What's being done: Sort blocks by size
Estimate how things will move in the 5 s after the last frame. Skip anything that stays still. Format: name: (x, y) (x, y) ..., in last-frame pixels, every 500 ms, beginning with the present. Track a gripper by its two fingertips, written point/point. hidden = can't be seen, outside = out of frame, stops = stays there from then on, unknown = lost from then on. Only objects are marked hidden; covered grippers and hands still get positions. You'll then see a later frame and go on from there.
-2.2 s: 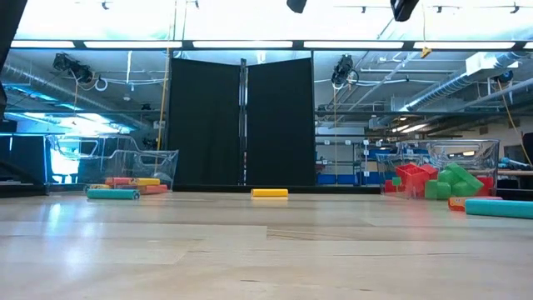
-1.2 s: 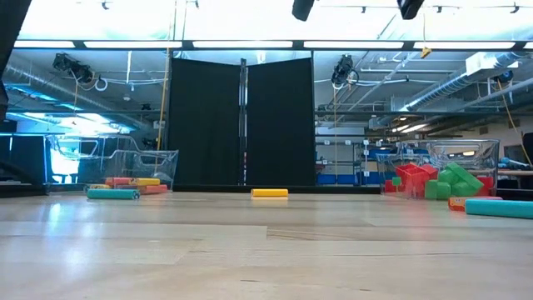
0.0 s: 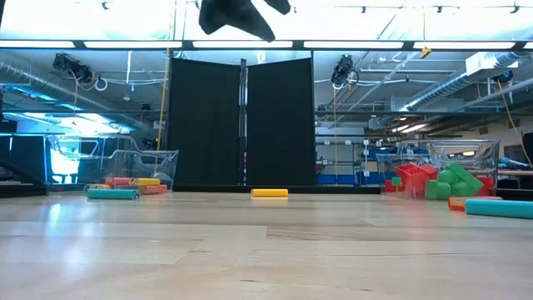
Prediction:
red stick block: (475, 203) (475, 203) (475, 203) (475, 203) (475, 203) (475, 203) (475, 203) (470, 204) (459, 183) (417, 106) (359, 35)
robot's left gripper: (273, 38)/(286, 14) (247, 12)/outside outside outside (256, 21)/outside (278, 35)/(298, 6) (259, 23)/outside (258, 21)/outside (259, 21)/outside (265, 25)/outside (303, 9)/outside
robot's right gripper: outside outside outside outside outside (479, 85)/(460, 97) (495, 174)/(460, 172) (504, 219)/(470, 213) (490, 201)/(474, 200) (452, 134)/(443, 139) (358, 34)/(357, 46)

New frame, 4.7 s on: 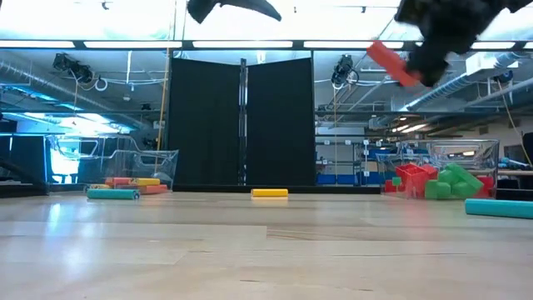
red stick block: (394, 64) (342, 26) (319, 29) (309, 28) (307, 32) (257, 55) (176, 94) (130, 143) (123, 170) (112, 183) (112, 183)
robot's left gripper: (279, 18)/outside (311, 11)/outside (305, 28)/(324, 4) (306, 31)/(315, 21) (308, 29)/(313, 24) (268, 39)/(273, 36) (180, 91)/(184, 89) (136, 140)/(140, 140) (124, 163)/(132, 163) (142, 150)/(152, 149) (192, 106)/(205, 97)
robot's right gripper: (411, 82)/(405, 91) (343, 31)/(343, 43) (321, 36)/(322, 46) (311, 38)/(313, 46) (310, 34)/(312, 45) (317, 53)/(324, 71) (316, 59)/(328, 78) (315, 62)/(330, 79) stops

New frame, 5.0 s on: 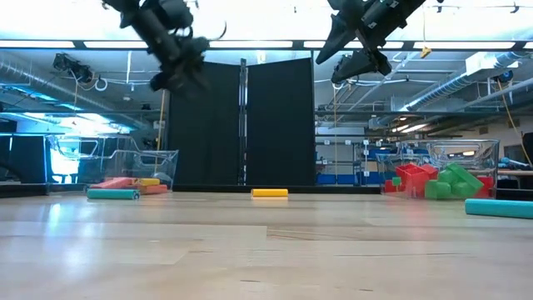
yellow stick block: (269, 193) (269, 193) (269, 193) (269, 193) (268, 193) (265, 187) (252, 154) (217, 119) (159, 154) (123, 178) (122, 180)
robot's left gripper: (192, 106)/(205, 97) (238, 73)/(247, 70) (273, 143)/(284, 136) (267, 184)/(275, 181) (260, 197)/(266, 197) (255, 198)/(258, 198) (251, 157)/(255, 156) (214, 115)/(218, 112) (136, 141)/(142, 139) (117, 157)/(132, 157) (151, 114)/(164, 111)

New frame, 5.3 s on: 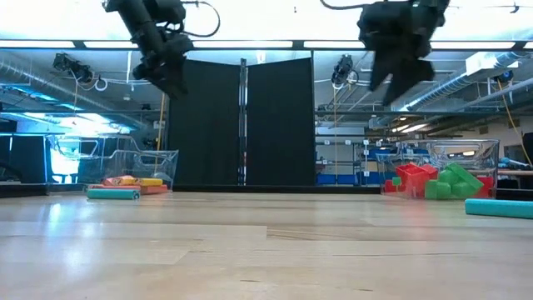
teal stick block: (505, 208) (505, 208) (505, 208) (496, 202) (473, 185) (403, 142) (330, 70) (301, 40) (299, 36) stops
robot's left gripper: (174, 100)/(183, 95) (205, 81)/(214, 75) (207, 79)/(215, 74) (207, 79)/(215, 74) (206, 80)/(214, 75) (213, 72)/(222, 66) (229, 60)/(236, 50) (264, 42)/(271, 35) (283, 35)/(297, 30) (288, 40)/(302, 33) (295, 39)/(308, 36)
robot's right gripper: (366, 90)/(380, 104) (464, 116)/(473, 126) (480, 154)/(485, 160) (519, 227)/(513, 219) (500, 218)/(500, 216) (399, 150)/(408, 152) (301, 40)/(307, 50) (299, 35)/(304, 45) (298, 30)/(302, 39) (292, 18)/(296, 27) (292, 23)/(296, 32)

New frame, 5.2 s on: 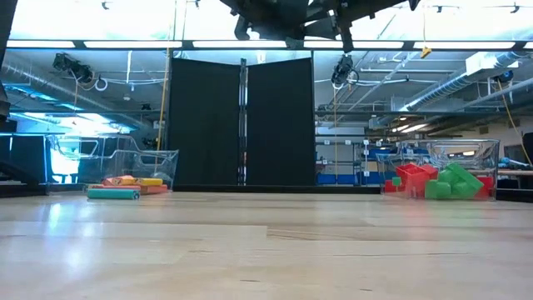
teal stick block: (298, 34) (281, 30) (194, 68) (142, 131) (128, 164) (131, 170) stops
robot's left gripper: (298, 39)/(304, 37) (291, 40)/(295, 39) (195, 72)/(198, 72) (128, 146)/(133, 146) (118, 155)/(137, 154) (128, 135)/(146, 133) (121, 93)/(142, 83) (99, 90)/(128, 75) outside outside outside
robot's right gripper: (292, 23)/(297, 32) (293, 24)/(300, 37) (317, 31)/(326, 47) (315, 34)/(325, 51) (315, 34)/(325, 51) (315, 34)/(325, 52) (323, 46)/(333, 63) (327, 39)/(335, 58) (329, 32)/(335, 52) stops

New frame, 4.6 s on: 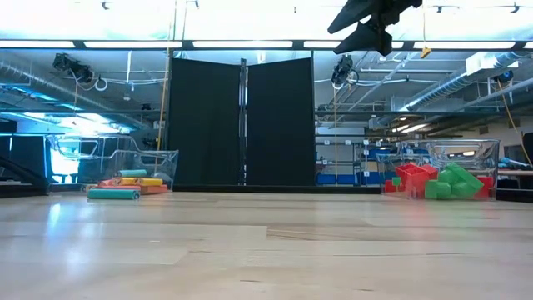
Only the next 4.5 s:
red stick block: hidden hidden hidden (5, 122) (61, 112) (117, 111) (117, 160) (108, 176) (105, 180) (105, 181)
robot's left gripper: outside outside outside outside (84, 101)/(94, 98) (118, 111)/(125, 110) (118, 154)/(124, 154) (112, 169)/(123, 172) (118, 159)/(131, 162) (160, 120)/(170, 113)
robot's right gripper: (329, 33)/(335, 52) (329, 33)/(335, 52) (329, 33)/(335, 52) (329, 32)/(334, 51) (322, 22)/(327, 43) (315, 14)/(321, 34) (313, 12)/(320, 32) (313, 16)/(322, 34) stops

